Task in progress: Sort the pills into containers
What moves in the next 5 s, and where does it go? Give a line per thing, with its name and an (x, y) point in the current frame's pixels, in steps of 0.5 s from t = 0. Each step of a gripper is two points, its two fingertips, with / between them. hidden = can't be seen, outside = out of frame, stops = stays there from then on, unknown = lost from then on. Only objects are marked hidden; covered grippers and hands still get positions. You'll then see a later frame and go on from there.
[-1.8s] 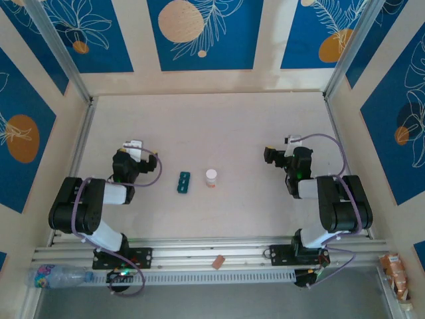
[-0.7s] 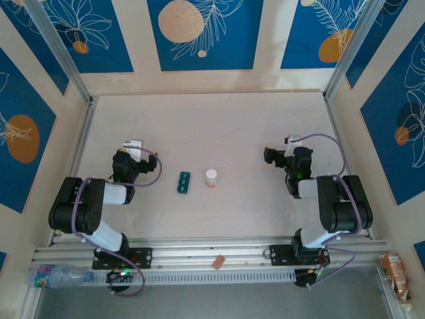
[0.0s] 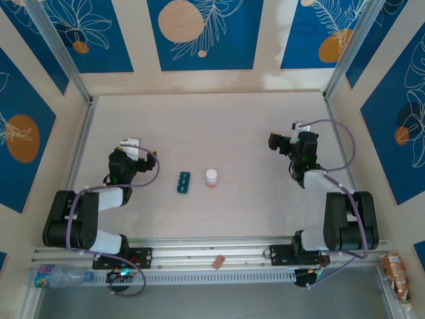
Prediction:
white pill bottle: (211, 178) (211, 178) (211, 178) hidden hidden hidden hidden hidden hidden hidden (218, 165)
robot's left gripper: (128, 148)/(151, 150) (115, 145)/(139, 142) (119, 145)/(141, 139) (122, 152)/(144, 145) (122, 152)/(144, 145) (122, 152)/(144, 145) (122, 152)/(144, 145) (123, 152)/(144, 145) (125, 152)/(146, 145) stops
robot's right gripper: (275, 135)/(297, 138) (263, 134)/(283, 143) (207, 168)/(229, 165) (178, 192)/(199, 185) (180, 197)/(201, 190) (186, 189)/(207, 183) (192, 186)/(213, 182) (198, 180)/(219, 177) (190, 187)/(212, 183) (177, 185)/(200, 182) (174, 187)/(196, 185)

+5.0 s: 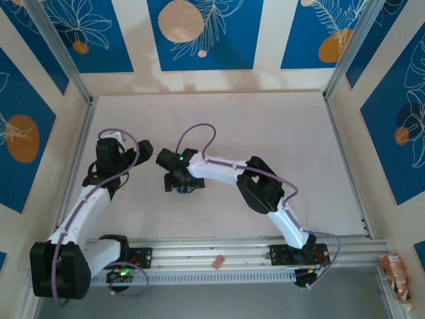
teal pill organizer: (184, 182) (186, 183) (188, 182) (188, 182) hidden (179, 183) (179, 183) (180, 185) (181, 191) (181, 197) (181, 197)
robot's right gripper: (174, 187)/(196, 185) (178, 189)/(199, 186) (184, 190)/(204, 185) (182, 188)/(198, 183) (174, 196)/(191, 190) (167, 185)/(184, 179) (164, 164)/(180, 161) (162, 175)/(176, 172) (171, 184)/(185, 181) (175, 202)/(189, 197) (178, 208)/(191, 200)

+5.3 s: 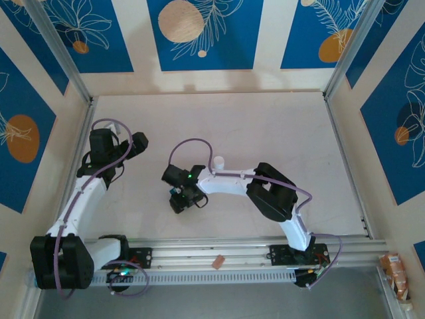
teal pill organizer: (181, 197) (182, 195) (186, 172) (187, 166) stops
robot's left gripper: (123, 149)/(142, 138) (127, 150)/(144, 139) (146, 158)/(158, 146) (166, 163)/(177, 154) (175, 163)/(186, 154) (178, 161)/(188, 153) (179, 160)/(190, 152) (174, 158)/(186, 150) (176, 160)/(188, 151) (177, 159)/(189, 150) (177, 163)/(189, 154)
robot's right gripper: (179, 207)/(190, 200) (182, 204)/(190, 199) (185, 178)/(193, 176) (186, 177)/(193, 175) (184, 176)/(192, 174) (184, 176)/(191, 174) (183, 178)/(191, 176) (186, 180)/(193, 178) (185, 179)/(192, 178) (183, 179)/(191, 178) (185, 176)/(192, 174)

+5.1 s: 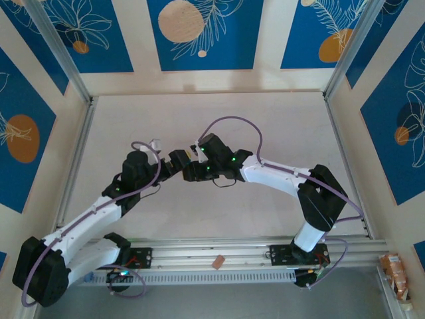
teal pill organizer: (189, 167) (187, 168) (186, 171) (187, 177) (189, 184) (189, 186) (189, 186) (189, 186) (192, 186) (195, 186) (199, 186)
robot's left gripper: (178, 164)/(190, 155) (180, 165)/(192, 156) (182, 164)/(194, 155) (179, 155)/(192, 147) (159, 155)/(174, 144) (152, 166)/(168, 154) (161, 172)/(175, 159) (177, 181)/(192, 170) (186, 181)/(201, 169) (190, 186)/(205, 175) (196, 191)/(212, 182)
robot's right gripper: (185, 176)/(192, 175) (183, 178)/(191, 177) (183, 180)/(191, 179) (183, 183)/(191, 182) (190, 195)/(198, 193) (185, 192)/(201, 187) (185, 130)/(204, 135) (191, 112)/(209, 123) (194, 112)/(211, 123) (188, 113)/(205, 124) (191, 116)/(207, 126)

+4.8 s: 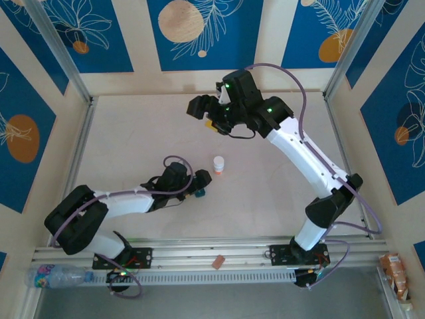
teal pill organizer: (197, 186) (201, 185) (201, 185) (201, 185) (201, 185) (200, 185) (200, 185) (199, 180) (198, 173) stops
robot's left gripper: (193, 189)/(209, 179) (198, 191)/(215, 182) (174, 178)/(189, 168) (153, 176)/(169, 164) (155, 175)/(171, 163) (155, 174)/(171, 162) (157, 173)/(172, 162) (170, 166)/(180, 155) (185, 168)/(194, 157) (188, 165)/(197, 155) (190, 164)/(199, 154)
robot's right gripper: (189, 113)/(206, 123) (196, 117)/(213, 125) (221, 156)/(236, 160) (200, 193)/(214, 189) (198, 195)/(212, 188) (198, 192)/(210, 186) (199, 191)/(206, 187) (197, 181)/(204, 178) (194, 178)/(201, 176) stops

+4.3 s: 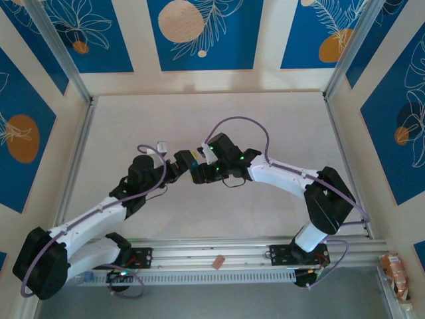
teal pill organizer: (198, 169) (197, 171) (196, 172) (195, 173) (197, 180) (200, 188) (202, 191) stops
robot's left gripper: (186, 166)/(196, 156) (189, 164)/(199, 154) (190, 164)/(200, 154) (194, 158)/(203, 149) (181, 163)/(193, 153) (168, 169)/(181, 159) (165, 171)/(179, 160) (166, 172)/(180, 162) (168, 166)/(188, 162) (171, 179)/(193, 186) (170, 187)/(192, 195)
robot's right gripper: (193, 178)/(200, 177) (193, 178)/(200, 177) (193, 179)/(200, 177) (192, 182)/(199, 180) (197, 187)/(203, 185) (201, 198)/(207, 194) (199, 202)/(210, 194) (217, 199)/(231, 193) (230, 187)/(246, 186) (216, 190)/(234, 190) (212, 188)/(229, 188)

